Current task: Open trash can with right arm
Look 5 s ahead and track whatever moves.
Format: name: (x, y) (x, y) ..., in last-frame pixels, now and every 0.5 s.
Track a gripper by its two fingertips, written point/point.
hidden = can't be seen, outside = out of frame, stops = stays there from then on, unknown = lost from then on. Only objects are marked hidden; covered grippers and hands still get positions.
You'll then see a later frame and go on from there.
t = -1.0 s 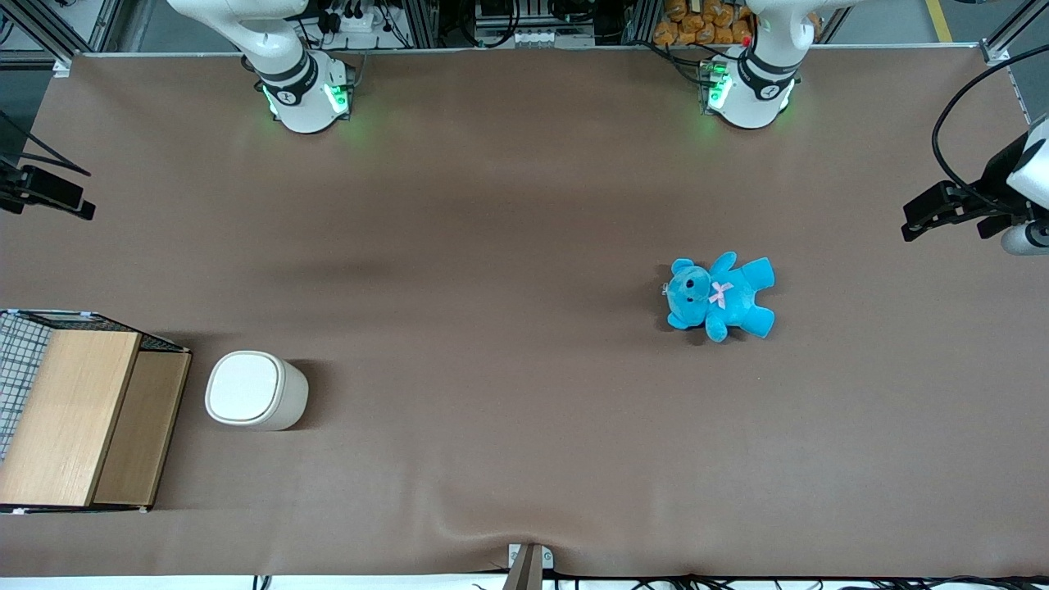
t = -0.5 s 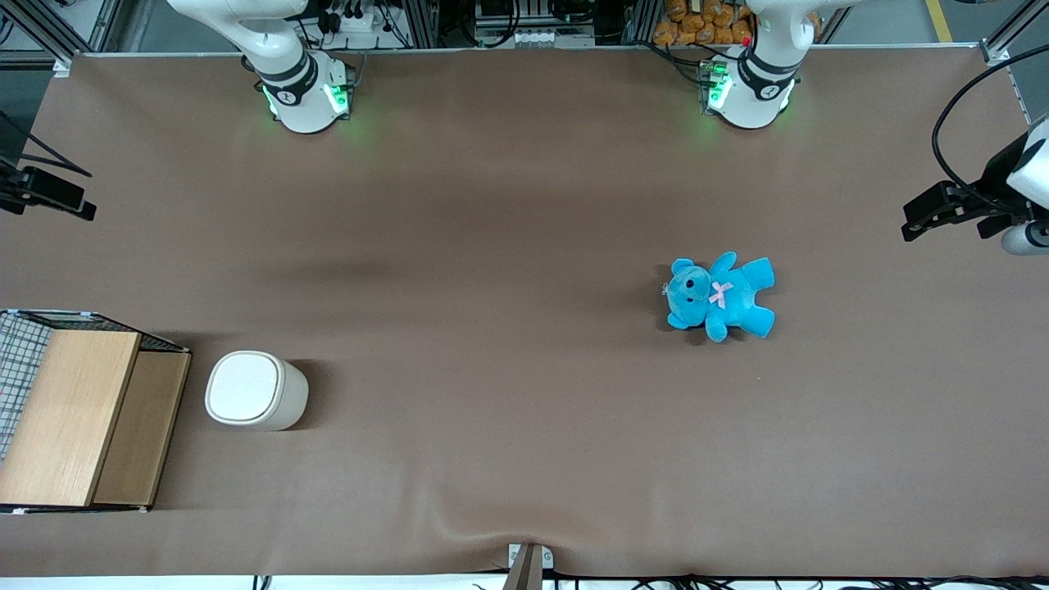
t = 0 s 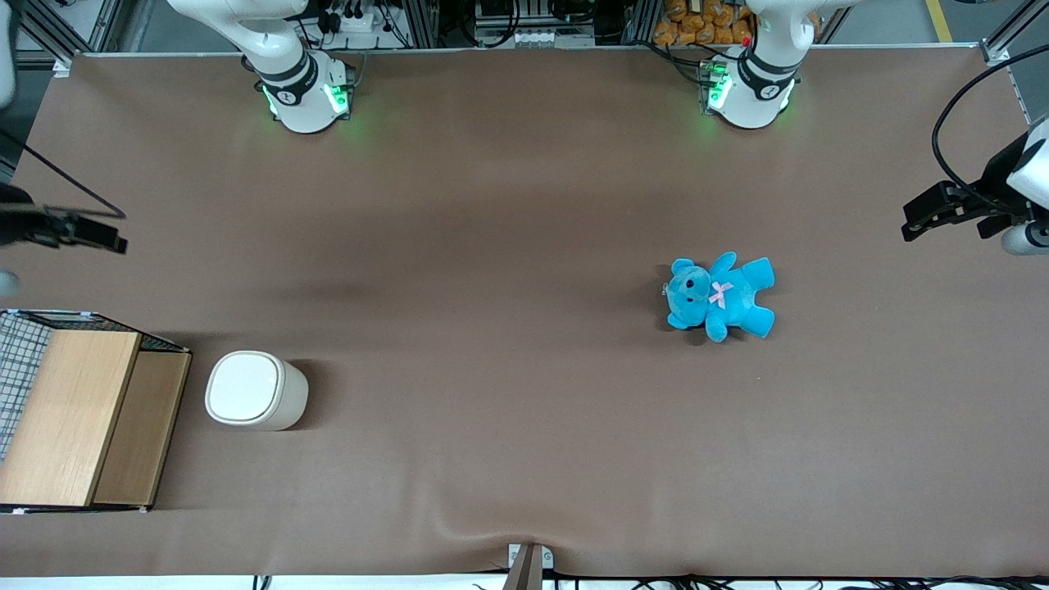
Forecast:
gripper: (62, 240)/(122, 245) (118, 281)/(151, 284) (148, 321)/(160, 322) (181, 360)/(182, 360) (206, 367)/(206, 367) (209, 380)/(209, 380) (214, 389)/(215, 389) (215, 393)/(216, 393) (215, 395)/(215, 395) (216, 390)/(216, 390) (222, 375)/(222, 375)

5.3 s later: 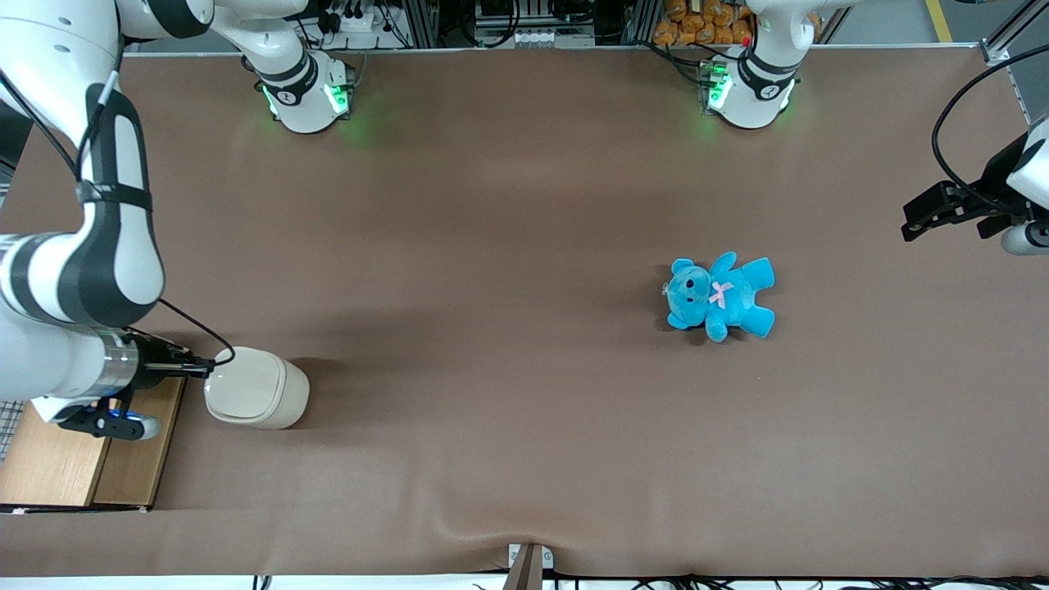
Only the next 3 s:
gripper: (211, 365)/(212, 365) (175, 358)/(206, 362) (100, 318)/(154, 328) (66, 281)/(122, 290) (51, 228)/(107, 237) (47, 196)/(103, 204) (43, 198)/(103, 203)

